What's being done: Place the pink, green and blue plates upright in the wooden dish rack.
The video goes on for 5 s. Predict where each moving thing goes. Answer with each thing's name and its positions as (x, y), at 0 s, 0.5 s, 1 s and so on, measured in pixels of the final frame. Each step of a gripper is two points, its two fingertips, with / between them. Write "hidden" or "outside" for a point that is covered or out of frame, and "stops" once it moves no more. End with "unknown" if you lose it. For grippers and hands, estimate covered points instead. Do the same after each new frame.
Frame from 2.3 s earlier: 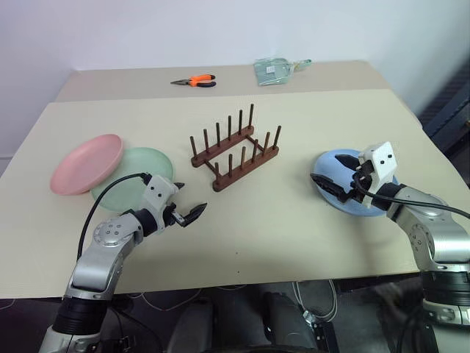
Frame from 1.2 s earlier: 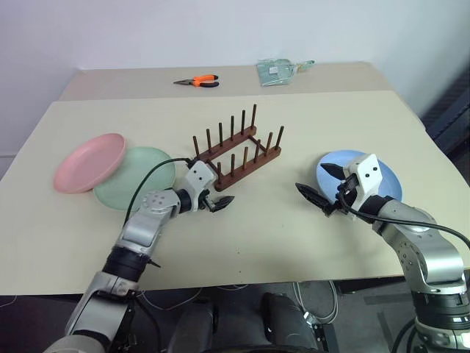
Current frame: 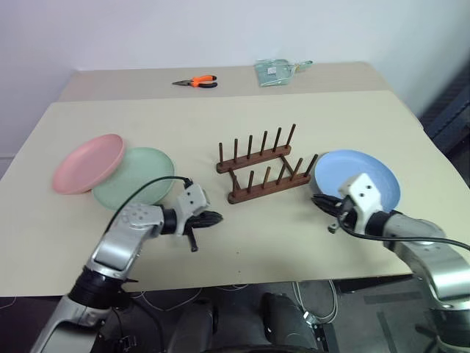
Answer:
wooden dish rack: (265, 168) (267, 167) (259, 152) (262, 150) (265, 151) (265, 151) (265, 151) (271, 151) (271, 151) (268, 151) (266, 150)
pink plate: (88, 164) (93, 163) (85, 166) (87, 164) (72, 165) (67, 173) (66, 181) (74, 179) (65, 132) (139, 108) (213, 84)
green plate: (133, 179) (136, 178) (130, 180) (132, 179) (137, 176) (137, 175) (136, 175) (142, 173) (141, 173) (138, 174) (136, 175)
blue plate: (357, 182) (359, 184) (357, 178) (360, 179) (364, 182) (364, 182) (363, 182) (370, 185) (370, 185) (367, 183) (364, 182)
left gripper: (221, 215)/(223, 218) (246, 200)/(248, 204) (232, 180)/(234, 183) (122, 123)/(126, 113) (78, 160)/(76, 155) (79, 167)/(77, 160) (81, 167)/(79, 159) (69, 200)/(66, 194) (63, 171)/(62, 165) (102, 131)/(103, 128) (141, 92)/(145, 90)
right gripper: (313, 195)/(311, 199) (300, 188)/(297, 191) (297, 175)/(294, 178) (274, 171)/(261, 193) (266, 171)/(250, 198) (265, 172)/(250, 199) (265, 173)/(251, 200) (261, 174)/(248, 201) (261, 173)/(247, 199) (263, 147)/(255, 166) (265, 121)/(262, 134)

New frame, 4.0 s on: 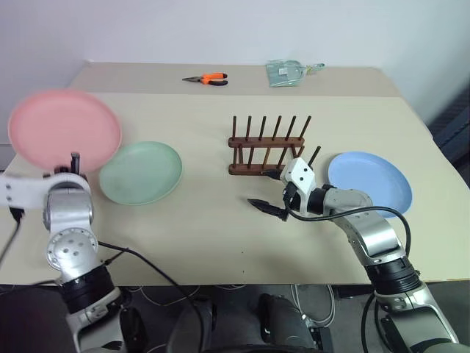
wooden dish rack: (271, 151) (268, 151) (266, 150) (263, 150) (261, 149) (260, 149) (257, 149) (269, 149) (265, 149) (260, 149) (261, 149)
pink plate: (65, 132) (139, 108) (213, 84) (293, 50) (309, 76) (307, 108) (298, 122) (313, 124) (308, 123) (302, 122) (303, 122)
green plate: (141, 173) (138, 174) (136, 175) (132, 176) (130, 178) (130, 178) (127, 180) (140, 174) (161, 123) (213, 96) (236, 75)
blue plate: (370, 185) (367, 183) (364, 182) (361, 180) (360, 179) (360, 178) (357, 177) (368, 182) (365, 181) (360, 178) (361, 179)
left gripper: (63, 171)/(62, 165) (102, 131)/(103, 128) (141, 92)/(145, 90) (134, 55)/(141, 54) (199, 136)/(214, 147) (226, 170)/(247, 190) (157, 162)/(174, 157) (73, 201)/(88, 187) (109, 139)/(112, 131) (161, 96)/(164, 92) (146, 105)/(164, 105)
right gripper: (261, 173)/(247, 199) (263, 147)/(255, 166) (265, 121)/(262, 134) (286, 87)/(282, 90) (303, 87)/(301, 91) (304, 91)/(302, 96) (341, 40)/(311, 63) (249, 113)/(234, 159) (248, 116)/(232, 159) (242, 100)/(231, 143) (249, 89)/(241, 110)

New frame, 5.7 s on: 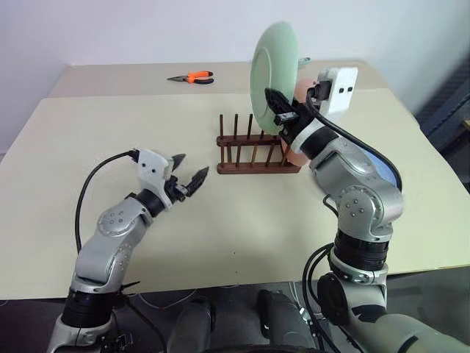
pink plate: (300, 122) (302, 124) (314, 132) (299, 124) (298, 124) (300, 124) (307, 125) (306, 125) (304, 125) (303, 125) (300, 124)
green plate: (274, 78) (277, 93) (272, 101) (270, 89) (272, 104) (267, 121) (272, 125) (272, 124) (271, 124) (269, 124) (266, 124)
blue plate: (358, 178) (357, 177) (357, 176) (356, 176) (355, 176) (359, 178) (366, 181) (365, 180) (330, 146) (272, 90) (234, 66)
left gripper: (186, 154)/(209, 166) (208, 170)/(229, 187) (210, 176)/(230, 193) (211, 176)/(231, 193) (212, 176)/(232, 194) (213, 177)/(236, 198) (221, 179)/(244, 203) (224, 179)/(246, 204) (218, 178)/(240, 202) (207, 176)/(230, 199) (190, 178)/(214, 199)
right gripper: (268, 88)/(264, 90) (270, 97)/(267, 100) (266, 101)/(263, 104) (263, 88)/(260, 91) (264, 101)/(261, 104) (280, 81)/(265, 83) (391, 104)/(356, 121) (358, 172)/(332, 190) (312, 143)/(300, 153) (261, 69)/(255, 76) (229, 30)/(226, 35)

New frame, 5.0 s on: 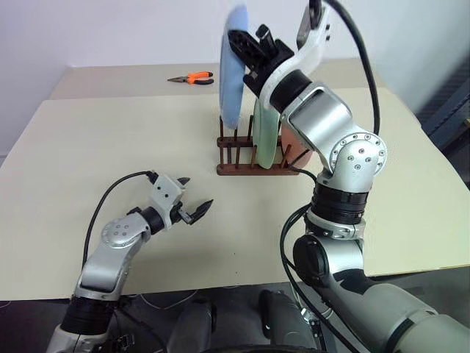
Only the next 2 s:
blue plate: (234, 66) (233, 92) (230, 123) (228, 124) (225, 124)
left gripper: (190, 178)/(214, 199) (190, 178)/(214, 199) (193, 179)/(217, 201) (199, 179)/(222, 201) (203, 179)/(225, 202)
right gripper: (229, 30)/(226, 35) (228, 57)/(226, 61) (224, 78)/(221, 82) (303, 90)/(277, 99) (369, 154)/(346, 172)

